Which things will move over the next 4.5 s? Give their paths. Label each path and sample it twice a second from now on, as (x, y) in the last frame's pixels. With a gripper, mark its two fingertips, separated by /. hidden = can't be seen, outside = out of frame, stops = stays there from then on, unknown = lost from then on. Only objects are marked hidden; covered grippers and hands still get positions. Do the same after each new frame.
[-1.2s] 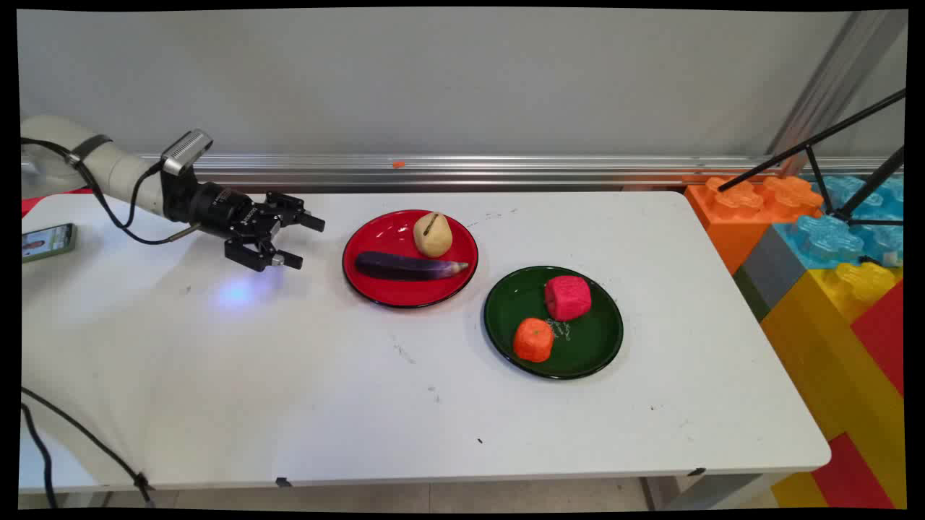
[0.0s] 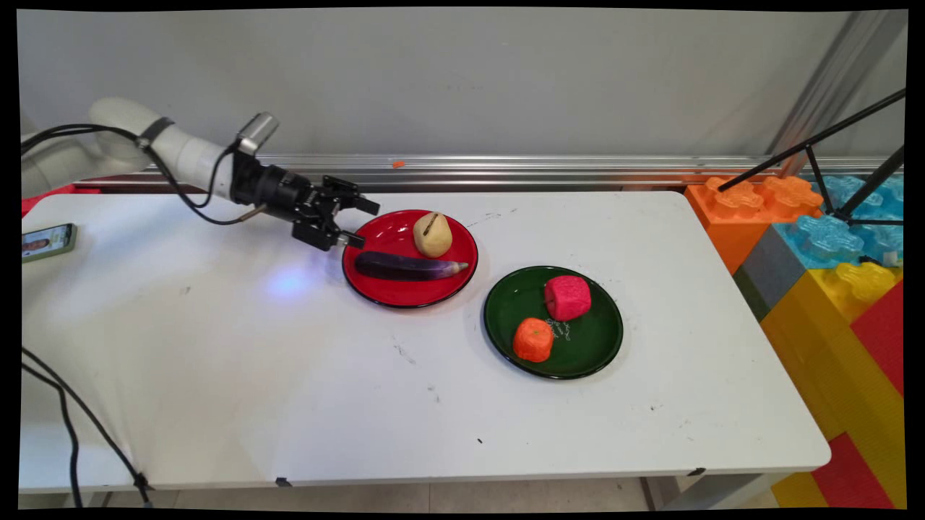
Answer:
purple eggplant: (409, 267) (409, 267) (409, 267) (410, 267) (410, 266) (415, 262) (420, 259) (413, 269) (387, 304) (385, 331)
robot gripper: (379, 209)/(364, 244) (385, 220)/(370, 254) (391, 230)/(375, 265) (394, 241)/(380, 269) (395, 253)/(384, 270) (398, 251)/(388, 268) (401, 249)/(393, 266) (387, 259)/(377, 276) (363, 290)/(353, 310) (360, 316)/(350, 337)

